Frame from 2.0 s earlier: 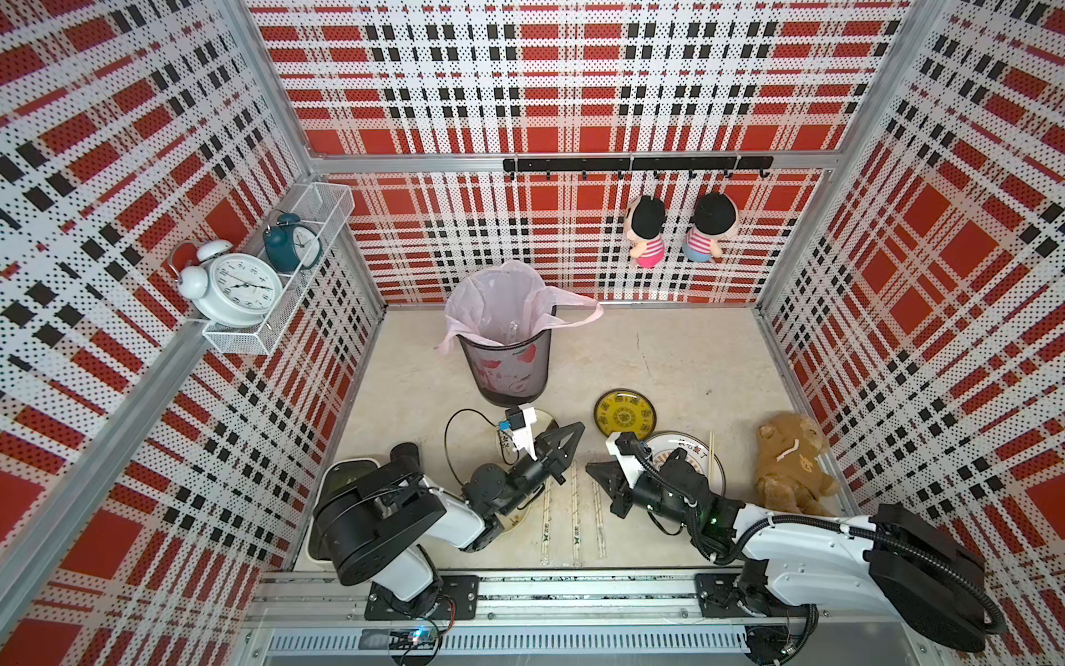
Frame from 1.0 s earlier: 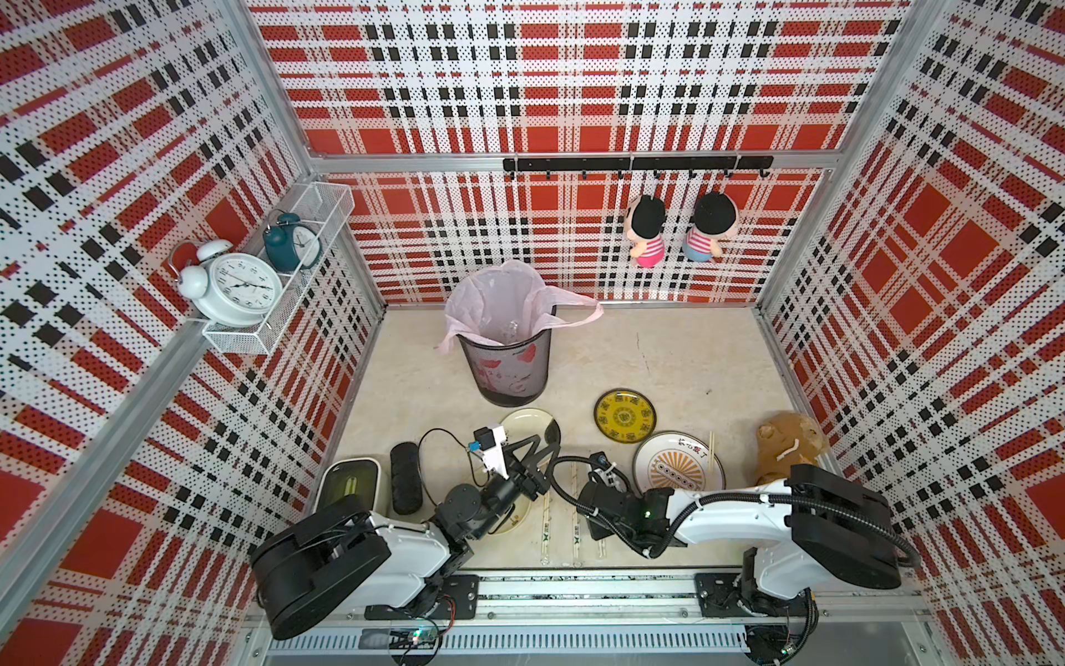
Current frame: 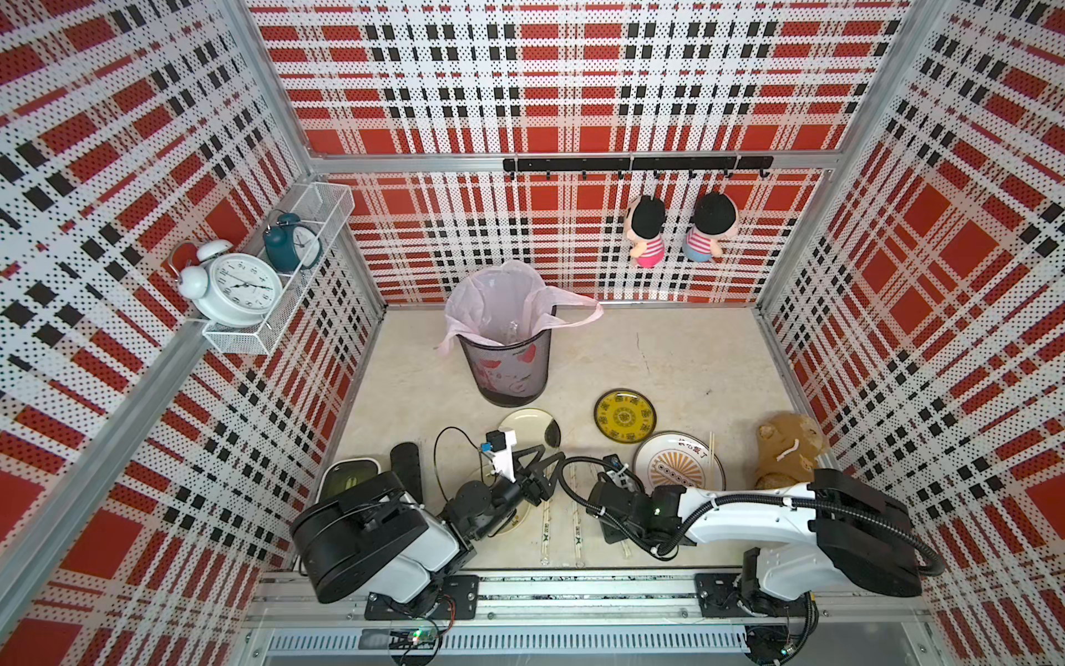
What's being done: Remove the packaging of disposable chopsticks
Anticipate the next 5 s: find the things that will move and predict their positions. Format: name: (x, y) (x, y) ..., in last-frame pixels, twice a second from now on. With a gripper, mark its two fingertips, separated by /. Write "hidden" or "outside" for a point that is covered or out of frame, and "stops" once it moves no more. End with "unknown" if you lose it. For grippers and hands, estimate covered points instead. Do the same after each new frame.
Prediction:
wooden chopstick pair: (599, 503) (598, 487) (596, 471) (589, 465) (582, 459) (579, 449) (584, 443) (587, 448) stops
clear plastic chopstick wrapper: (599, 506) (598, 490) (596, 474) (590, 468) (584, 462) (581, 452) (586, 448) (587, 451) stops
robot's left gripper: (544, 447)/(563, 456) (555, 444)/(573, 452) (573, 440)/(597, 449) (586, 440)/(603, 445) (594, 444)/(595, 444) (593, 423)/(595, 424) (606, 423)/(607, 424) (615, 437)/(616, 439) (605, 427)/(618, 446) (591, 431)/(593, 436) (590, 438)/(591, 441)
robot's right gripper: (613, 514)/(615, 514) (617, 500)/(618, 500) (607, 482)/(609, 481) (595, 475)/(596, 474) (585, 476)/(586, 476) (593, 481)/(622, 452) (595, 490)/(607, 461) (590, 477)/(592, 472) (589, 479)/(590, 477) stops

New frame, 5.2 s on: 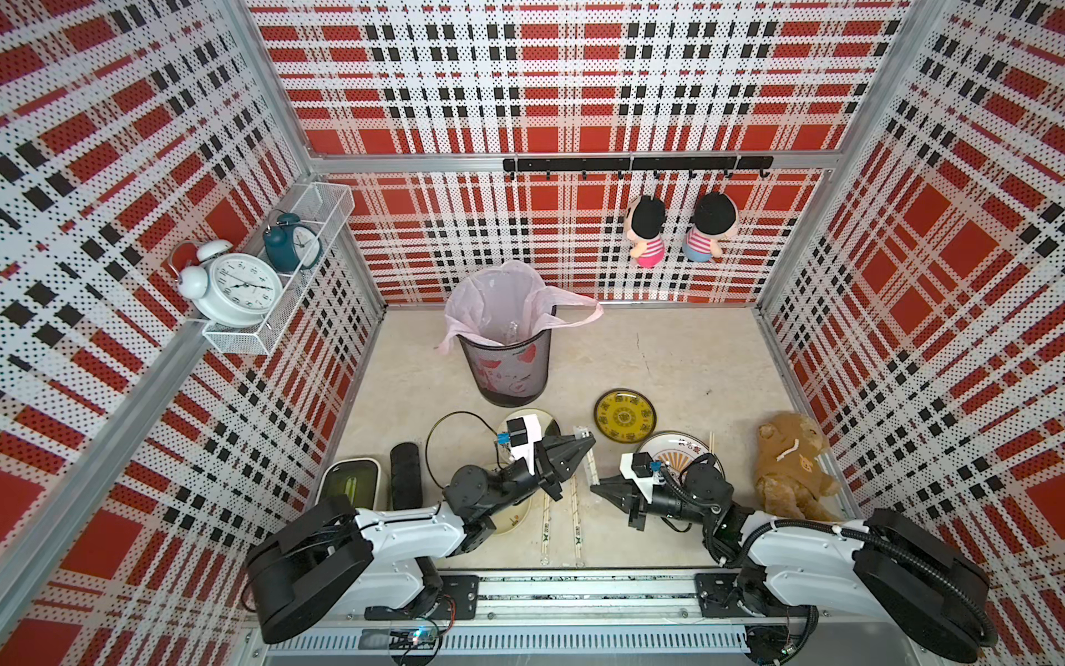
robot's left gripper: (593, 439)/(594, 441) (594, 438)/(595, 441) (592, 439)/(593, 442) (596, 442)/(597, 444) (601, 442)/(602, 444) (606, 449)/(608, 453) (606, 451)/(608, 457) (602, 428)/(614, 457) (607, 423)/(611, 432) (608, 438)/(609, 441) (613, 446)/(614, 448)

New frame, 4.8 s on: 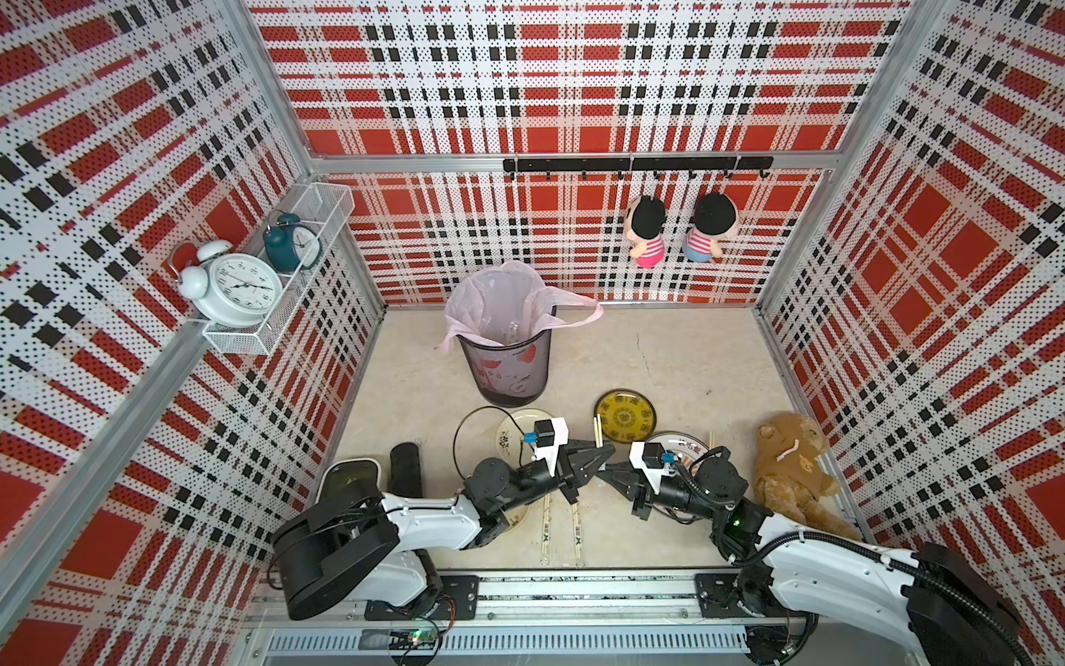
wooden chopstick pair: (599, 446) (597, 446) (591, 453) (593, 462) (594, 466) (594, 470) (599, 468) (599, 468) (601, 461) (602, 456) (609, 440)
clear plastic chopstick wrapper: (599, 463) (599, 465) (591, 476) stops
robot's left gripper: (611, 443)/(613, 448) (610, 445)/(611, 448) (602, 453)/(603, 456) (604, 463)/(605, 466) (605, 467)/(607, 470) (606, 465)/(609, 473) (607, 467)/(608, 470) (607, 471)/(608, 474) (606, 475)/(607, 480) (608, 479)/(609, 483) (607, 486)/(608, 487)
robot's right gripper: (595, 472)/(596, 470) (595, 473)/(596, 471) (603, 473)/(619, 426) (590, 464)/(593, 442) (590, 460)/(590, 455) (591, 461)/(591, 458) (595, 459)/(595, 457) (595, 460)/(595, 458) (596, 453)/(596, 451) (598, 449)/(598, 447) (607, 430)/(607, 428)

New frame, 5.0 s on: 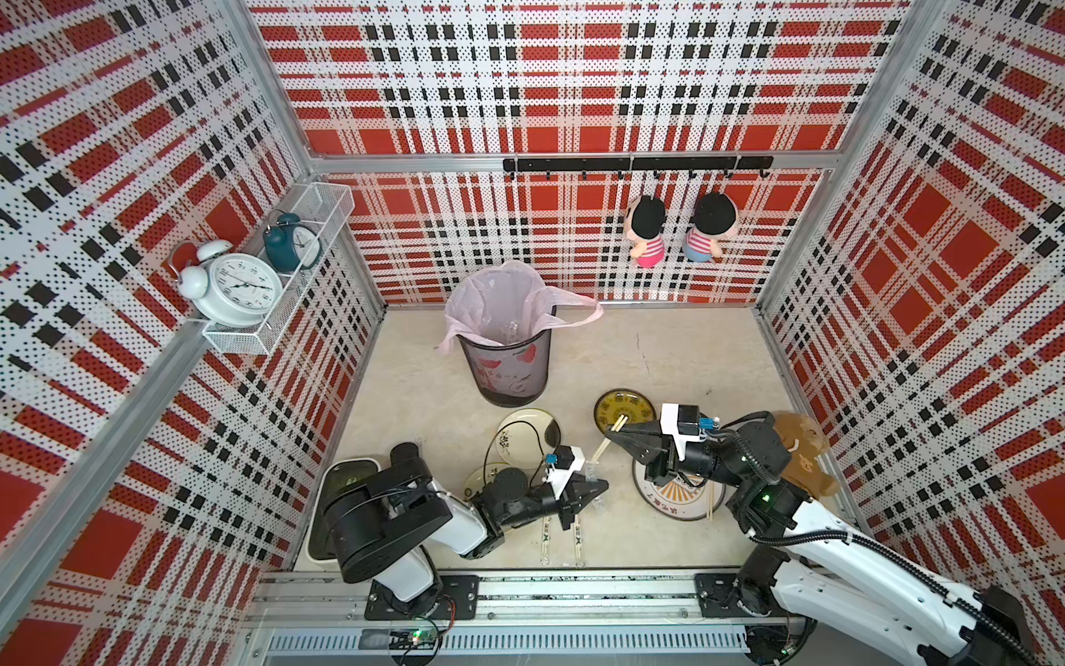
wooden chopstick pair: (609, 440) (622, 413) (621, 409) (624, 413) (624, 413) (625, 411) (626, 409) (627, 402) (629, 411) stops
clear plastic chopstick wrapper: (592, 485) (582, 473) (566, 391) hidden hidden hidden hidden hidden hidden hidden hidden
robot's left gripper: (607, 486)/(608, 487) (594, 472)/(595, 473) (554, 343)/(555, 344) (500, 257)/(502, 256) (489, 294)/(518, 290) (479, 281)/(516, 274) (517, 321)/(566, 324) (581, 375)/(622, 395) (602, 389)/(631, 408) (616, 397)/(637, 411) (620, 401)/(640, 414)
robot's right gripper: (607, 430)/(607, 428) (622, 404)/(623, 402) (618, 397)/(620, 396) (624, 401)/(625, 400) (624, 401)/(625, 399) (623, 401)/(624, 400) (627, 391)/(628, 390) (630, 380)/(631, 380) (630, 392)/(631, 393) stops

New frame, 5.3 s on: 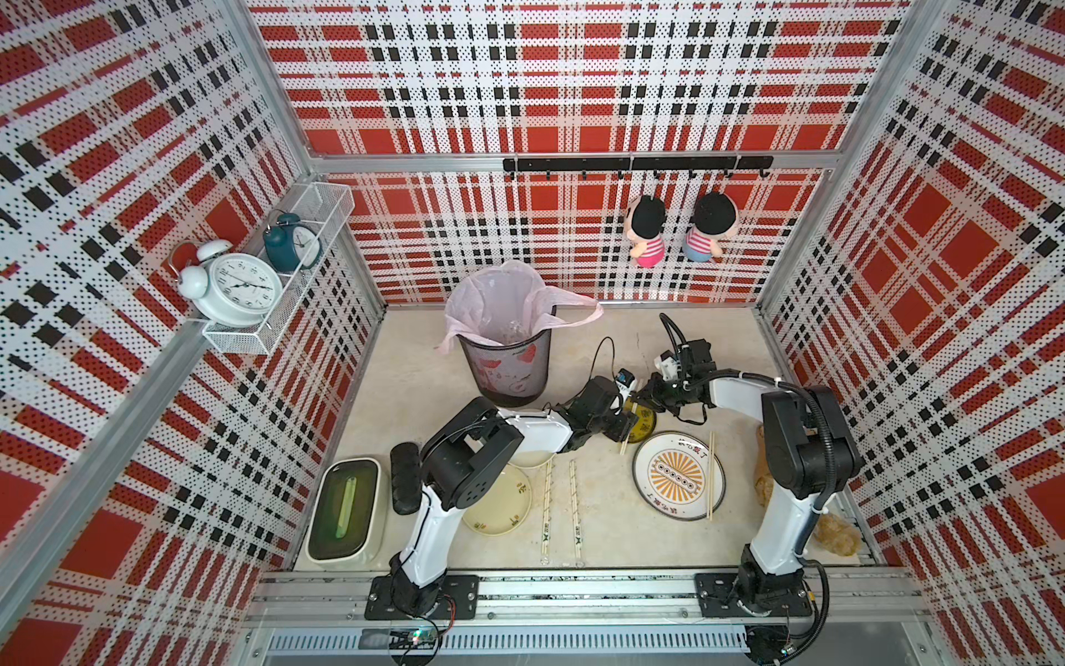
robot's left gripper: (619, 408)/(638, 421) (623, 407)/(639, 418) (624, 412)/(638, 422) (624, 412)/(638, 421) (624, 408)/(640, 419) (621, 396)/(644, 411) (590, 387)/(627, 407) (543, 412)/(578, 431) (531, 438)/(562, 453) (532, 447)/(564, 462) (532, 450)/(564, 464)
robot's right gripper: (634, 399)/(635, 400) (633, 403)/(634, 404) (632, 402)/(634, 403) (631, 401)/(636, 404) (633, 393)/(639, 397) (644, 378)/(656, 384) (639, 358)/(673, 363) (619, 391)/(650, 386) (594, 452)/(626, 437) (579, 493)/(599, 481) (572, 505)/(585, 498)

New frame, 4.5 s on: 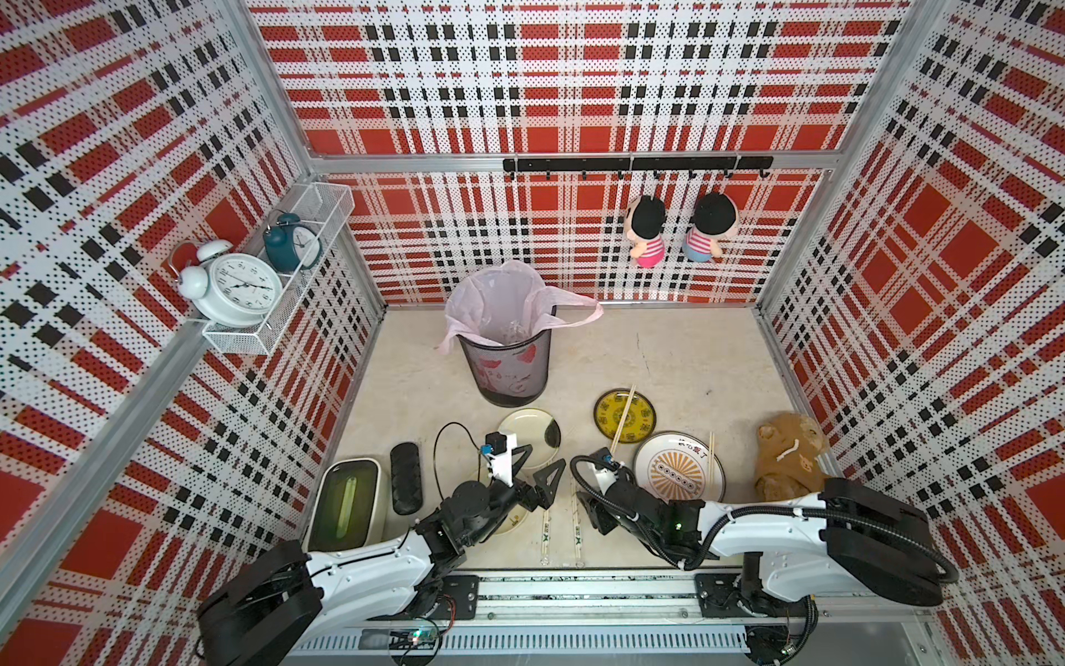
wrapped chopstick pair: (576, 511) (576, 511) (578, 513) (580, 511) (586, 507) (592, 505) (592, 504) (592, 499) (589, 485) (589, 472) (589, 468)
robot's right gripper: (579, 493)/(599, 481) (572, 505)/(585, 498) (591, 482)/(600, 479) (573, 501)/(590, 493) (587, 484)/(597, 481) (585, 494)/(595, 491) (589, 491)/(593, 490) (596, 491)/(597, 490) (597, 489)/(598, 488) (600, 471)/(601, 471) (598, 471)/(599, 470)

